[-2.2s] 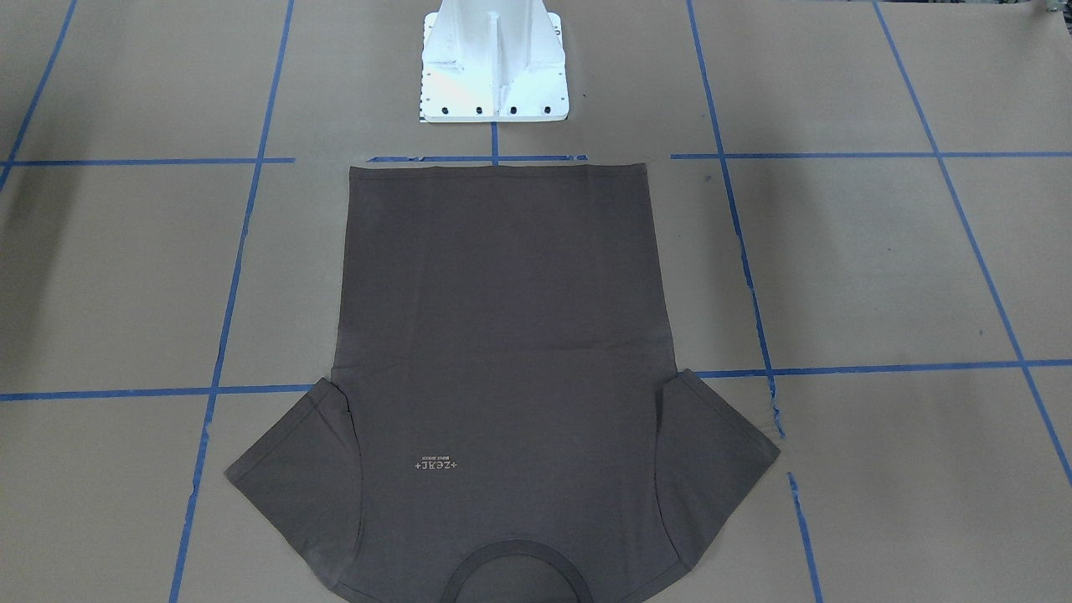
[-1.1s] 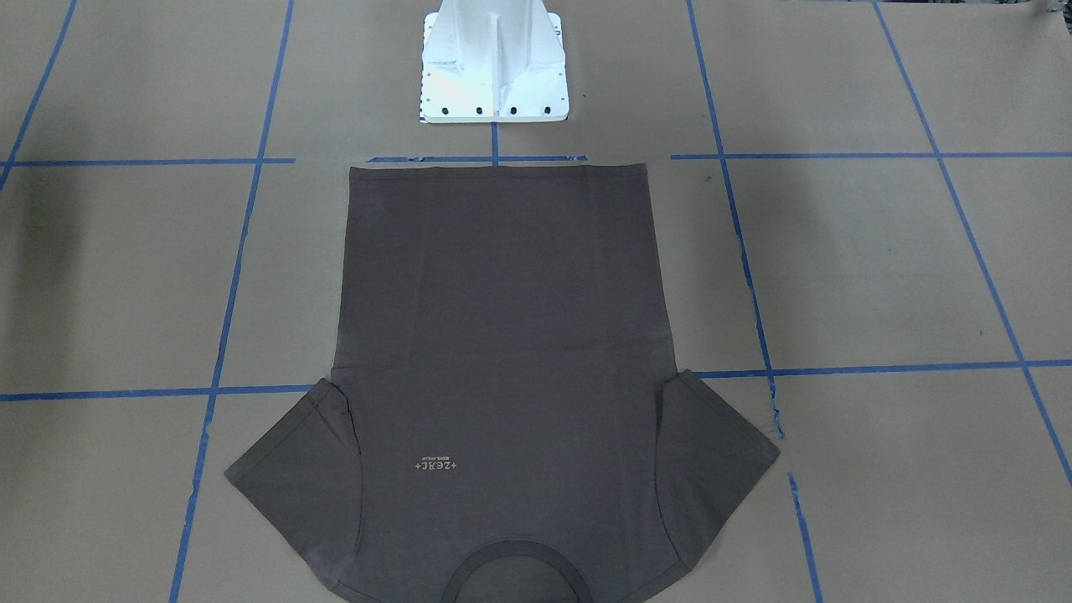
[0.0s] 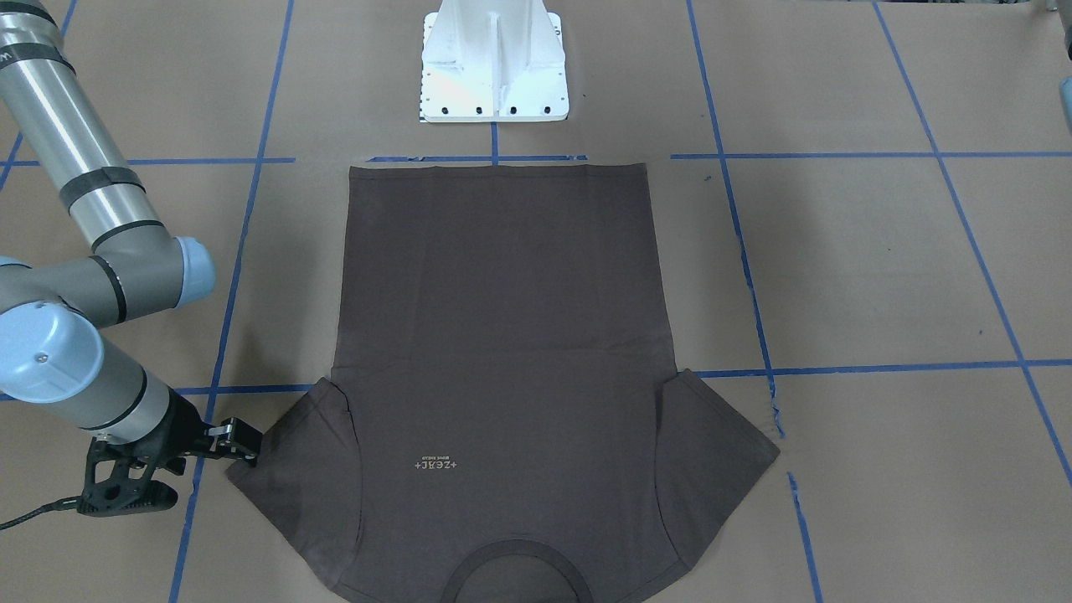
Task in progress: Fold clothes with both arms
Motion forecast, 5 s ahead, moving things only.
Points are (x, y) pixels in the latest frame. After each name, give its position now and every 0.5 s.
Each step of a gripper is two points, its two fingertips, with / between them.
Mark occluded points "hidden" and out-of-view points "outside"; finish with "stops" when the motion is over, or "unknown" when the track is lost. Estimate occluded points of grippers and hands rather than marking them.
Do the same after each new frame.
robot's left gripper: outside outside outside outside outside outside outside/(1057, 343) (931, 394)/(862, 387) (817, 421)/(757, 425) (794, 440)/(736, 446) (791, 446)/(738, 451)
robot's right gripper: (251, 461)/(185, 468) (267, 461)/(204, 468) (262, 470)/(226, 473) (259, 475)/(258, 475) (359, 461)/(357, 461) (419, 444)/(415, 444) (438, 434)/(396, 442) (353, 402)/(285, 405) (266, 394)/(199, 398) (272, 392)/(204, 397) (278, 390)/(211, 395)

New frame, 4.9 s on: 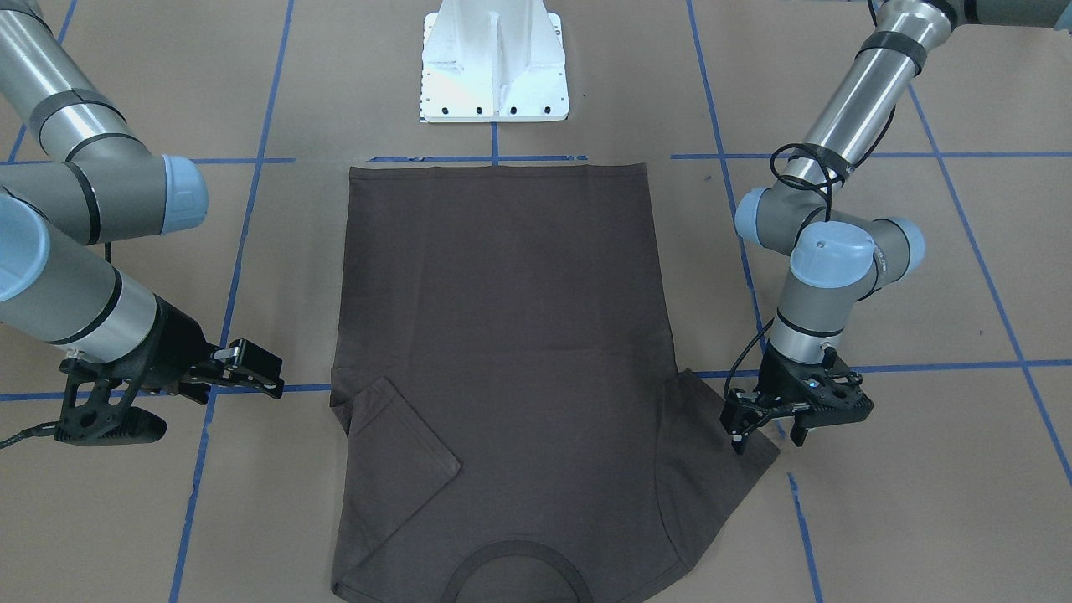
robot's left gripper: (792, 444)/(737, 450) (782, 450)/(744, 454) (757, 453)/(752, 453) (703, 444)/(702, 444) (593, 447)/(591, 447) (586, 442)/(551, 449) (621, 363)/(560, 364) (688, 264)/(625, 259) (695, 241)/(632, 232) (692, 233)/(627, 223) (691, 232)/(627, 221)
robot's right gripper: (278, 390)/(210, 396) (280, 389)/(213, 394) (280, 390)/(213, 394) (276, 390)/(209, 395) (268, 386)/(201, 391) (264, 381)/(198, 386) (288, 337)/(226, 340) (352, 236)/(298, 234) (380, 189)/(330, 185) (383, 179)/(336, 175) (378, 176)/(347, 174)

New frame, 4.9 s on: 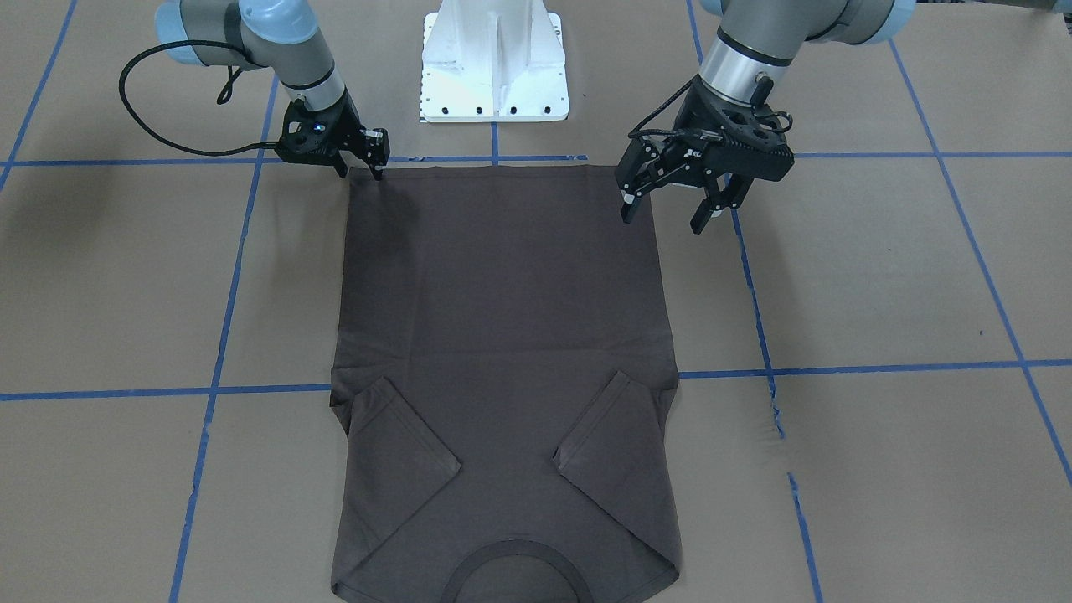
dark brown T-shirt: (504, 389) (504, 389) (504, 389) (504, 389) (504, 389) (504, 389) (504, 389) (506, 353) (507, 311) (509, 272) (511, 287)
robot's left gripper: (691, 233)/(627, 222) (692, 233)/(628, 223) (708, 228)/(647, 224) (661, 179)/(615, 190) (654, 164)/(614, 179) (657, 170)/(620, 185) (653, 172)/(625, 183) (639, 177)/(638, 177) (644, 136)/(643, 137) (629, 55)/(627, 55) (628, 50)/(627, 50)
robot's right gripper: (380, 177)/(343, 174) (366, 173)/(364, 173) (371, 167)/(370, 167) (381, 156)/(380, 156) (381, 153)/(379, 153) (382, 152)/(381, 152) (381, 153)/(380, 153) (380, 153)/(379, 153) (371, 126)/(369, 127) (345, 63)/(343, 63) (339, 77)/(338, 77)

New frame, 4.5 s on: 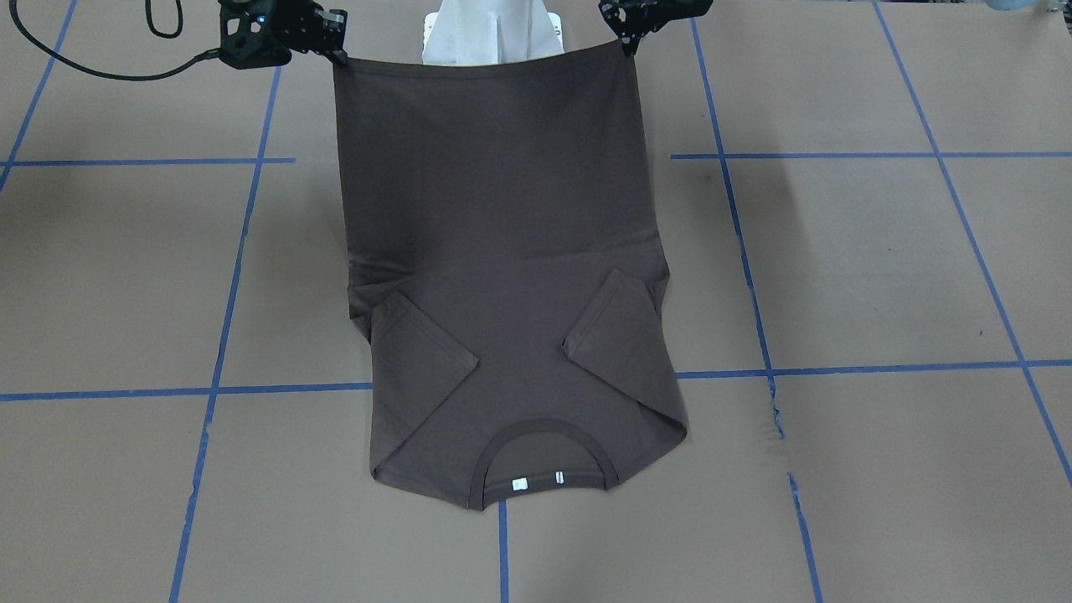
dark brown T-shirt: (509, 271) (511, 287) (513, 302) (514, 319) (514, 339) (514, 359) (515, 360) (516, 360) (516, 360) (516, 360) (493, 333)
robot's left gripper: (629, 57)/(628, 57) (628, 49)/(627, 49) (665, 118)/(664, 118) (687, 236)/(686, 236) (717, 350)/(716, 351) (708, 386)/(707, 387) (709, 382)/(689, 390) (719, 354)/(662, 371) (711, 333)/(652, 348) (708, 326)/(648, 340) (707, 324)/(647, 338)
robot's right gripper: (346, 65)/(344, 65) (339, 73)/(338, 74) (332, 187)/(330, 187) (324, 333)/(323, 333) (326, 413)/(324, 412) (339, 431)/(337, 431) (355, 426)/(338, 424) (374, 352)/(318, 350) (378, 293)/(330, 292) (368, 286)/(354, 286) (341, 253)/(340, 253)

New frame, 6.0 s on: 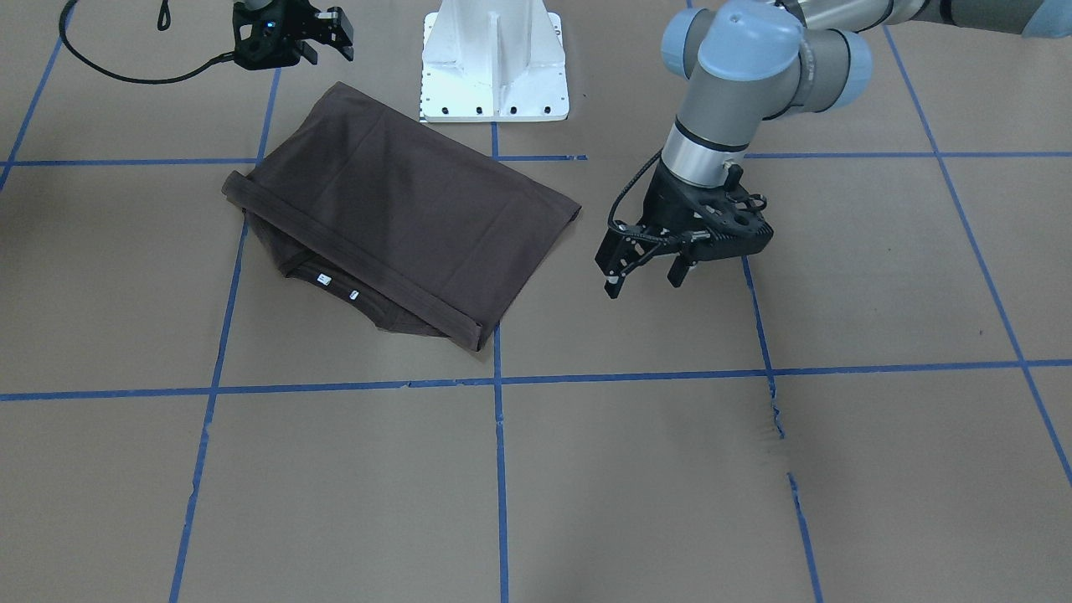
dark brown T-shirt: (399, 218) (399, 218) (399, 218) (399, 218) (399, 218) (400, 219) (429, 248) (471, 289) (506, 324) (507, 331) (509, 338)
robot's left gripper: (672, 289)/(614, 298) (587, 200)/(542, 214) (569, 178)/(534, 194) (576, 189)/(546, 204) (572, 198)/(553, 207) (564, 205)/(564, 205) (589, 234)/(589, 234) (639, 326)/(638, 326) (625, 442)/(624, 443) (663, 482)/(631, 492) (695, 444)/(631, 460)
robot's right gripper: (350, 58)/(322, 61) (369, 94)/(321, 103) (364, 116)/(317, 125) (366, 122)/(318, 131) (365, 126)/(317, 134) (364, 127)/(316, 135) (362, 126)/(314, 135) (360, 129)/(312, 137) (359, 130)/(311, 139) (359, 144)/(311, 150) (359, 184)/(309, 187)

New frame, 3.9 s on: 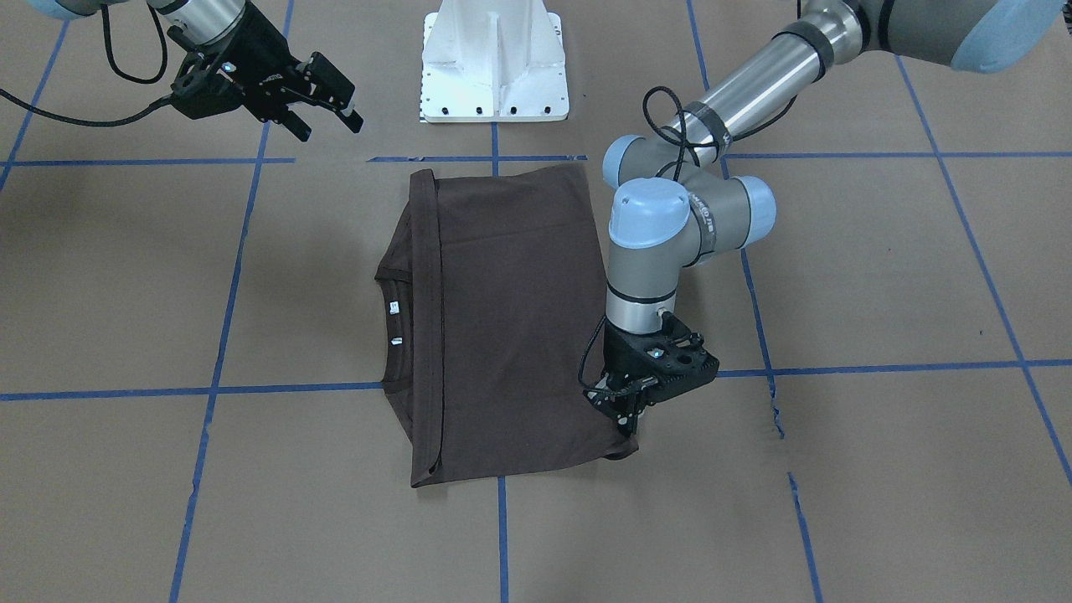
robot's left gripper: (628, 427)/(627, 428) (653, 479)/(629, 487) (692, 455)/(629, 471) (718, 371)/(652, 385) (726, 308)/(660, 319) (727, 301)/(661, 312) (726, 300)/(660, 310) (723, 297)/(658, 307) (721, 290)/(656, 299) stops
robot's right gripper: (359, 130)/(311, 138) (358, 139)/(311, 146) (358, 177)/(309, 180) (387, 222)/(331, 223) (440, 228)/(382, 224) (462, 216)/(408, 210) (457, 211)/(404, 203) (454, 208)/(401, 200) (444, 209)/(391, 199) (423, 209)/(370, 196) (378, 210)/(323, 197)

